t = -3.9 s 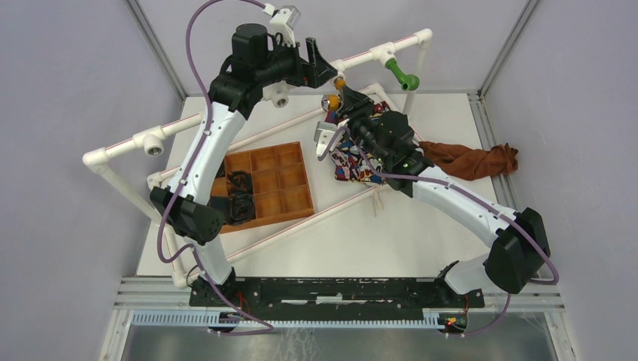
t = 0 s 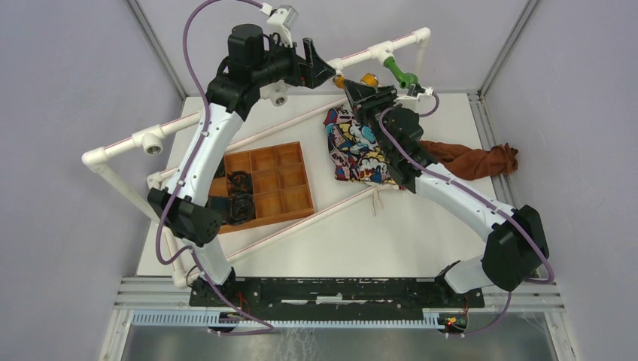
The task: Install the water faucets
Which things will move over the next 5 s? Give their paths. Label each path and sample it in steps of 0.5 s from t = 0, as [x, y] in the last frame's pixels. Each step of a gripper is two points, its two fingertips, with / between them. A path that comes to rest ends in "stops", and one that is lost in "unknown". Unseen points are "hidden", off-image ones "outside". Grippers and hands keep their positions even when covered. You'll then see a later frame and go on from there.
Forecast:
orange faucet: [356, 85] [356, 87] [356, 89] [355, 93] [354, 93] [354, 95] [356, 99] [358, 104] [355, 113] [351, 124] [349, 126]
robot's left gripper: [313, 67]/[335, 72] [313, 66]/[335, 72] [313, 67]/[335, 73] [314, 68]/[336, 73] [314, 68]/[336, 73] [314, 68]/[336, 73] [315, 69]/[337, 75] [316, 70]/[337, 76] [310, 71]/[333, 76] [298, 60]/[324, 64] [291, 72]/[318, 74]
robot's right gripper: [344, 82]/[346, 87] [344, 82]/[344, 88] [344, 84]/[344, 91] [342, 89]/[341, 96] [341, 89]/[340, 96] [342, 90]/[340, 96] [344, 92]/[344, 98] [346, 102]/[348, 108] [375, 111]/[383, 111] [375, 121]/[383, 115] [348, 124]/[351, 118]

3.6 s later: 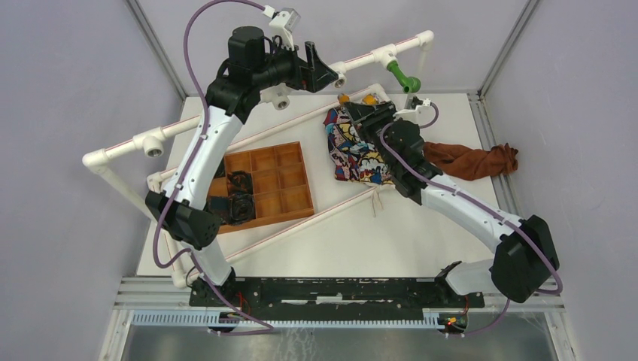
orange faucet: [358, 105] [354, 115] [350, 126] [349, 123] [351, 111] [347, 107] [341, 105] [340, 104] [342, 104] [342, 102] [339, 98]
robot's left gripper: [315, 70]/[337, 76] [307, 70]/[331, 74] [297, 59]/[324, 64] [291, 74]/[318, 77] stops
robot's right gripper: [347, 103]/[350, 108] [382, 114]/[390, 113] [365, 115]/[372, 108] [349, 119]/[351, 113] [354, 104]/[354, 99] [351, 98]/[352, 94] [345, 98]/[346, 93] [344, 96]/[345, 91] [349, 96]/[349, 90] [347, 95]/[348, 89] [342, 94]/[344, 87]

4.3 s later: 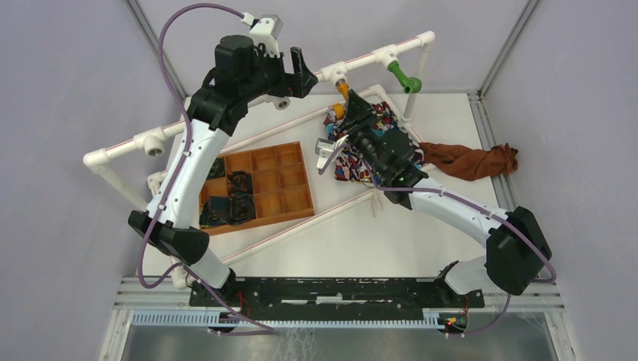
orange faucet: [344, 104] [340, 99] [336, 96] [337, 92] [339, 88] [342, 85] [345, 83] [348, 84] [352, 85] stops
robot's right gripper: [349, 96]/[350, 91] [343, 95]/[345, 88] [341, 93]/[343, 86] [339, 91]/[344, 83] [338, 87]/[345, 81] [338, 85]/[346, 79] [339, 83]/[347, 78] [341, 84]/[349, 80] [342, 85]/[350, 83] stops

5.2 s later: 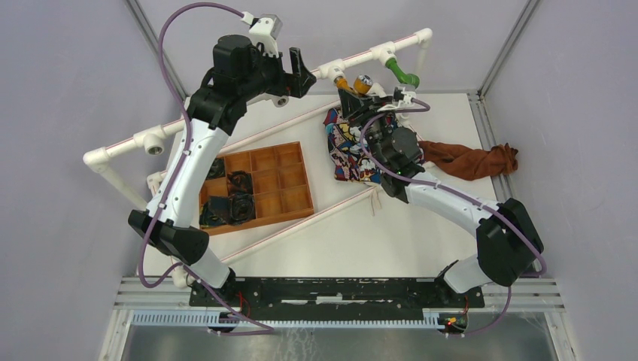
orange faucet: [355, 89] [355, 87] [356, 85] [356, 84] [356, 84] [357, 85] [362, 89] [377, 95] [364, 104] [351, 112] [347, 110]
robot's left gripper: [288, 74]/[316, 79] [288, 74]/[316, 79] [288, 74]/[315, 79] [288, 73]/[315, 78] [287, 73]/[315, 78] [287, 73]/[314, 78] [289, 75]/[316, 80] [286, 76]/[314, 81] [293, 68]/[320, 72] [299, 72]/[326, 76] [302, 71]/[328, 75]
robot's right gripper: [340, 89]/[347, 89] [339, 91]/[346, 91] [338, 91]/[345, 91] [342, 83]/[347, 85] [343, 82]/[346, 85] [345, 82]/[346, 87] [347, 91]/[348, 95] [364, 95]/[372, 93] [363, 111]/[369, 104] [353, 111]/[355, 106] [349, 96]/[350, 91]

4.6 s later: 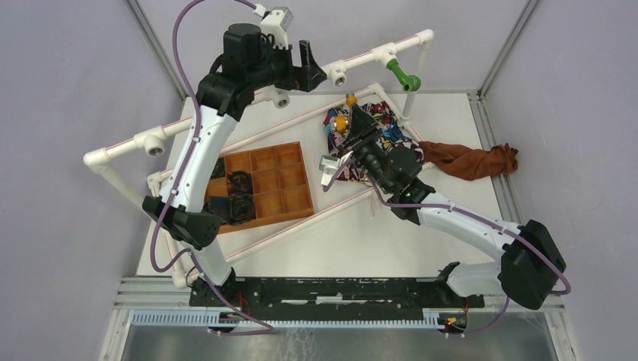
robot's left gripper: [300, 72]/[326, 76] [302, 71]/[328, 75] [302, 71]/[328, 75] [303, 71]/[328, 76] [310, 69]/[334, 74] [318, 71]/[340, 76] stops
robot's right gripper: [350, 110]/[351, 105] [349, 92]/[350, 87] [349, 97]/[347, 93] [351, 101]/[347, 98] [354, 100]/[351, 97] [353, 99]/[349, 95] [350, 98]/[346, 94] [347, 100]/[343, 96] [347, 100]/[343, 96] [347, 99]/[343, 95] [349, 94]/[345, 90]

